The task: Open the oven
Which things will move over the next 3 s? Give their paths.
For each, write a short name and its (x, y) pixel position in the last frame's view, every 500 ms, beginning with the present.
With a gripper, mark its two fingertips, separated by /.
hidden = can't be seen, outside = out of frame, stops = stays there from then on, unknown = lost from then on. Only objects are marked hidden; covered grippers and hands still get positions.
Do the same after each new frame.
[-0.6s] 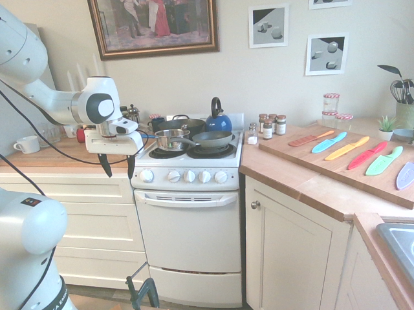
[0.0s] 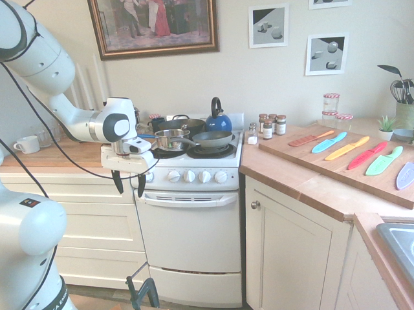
robot gripper: (122, 193)/(140, 197) (149, 199)/(168, 201) (154, 196)/(171, 197) (153, 200)/(170, 200) (162, 201)/(180, 201) (172, 202)/(190, 202) (177, 202)/(195, 202)

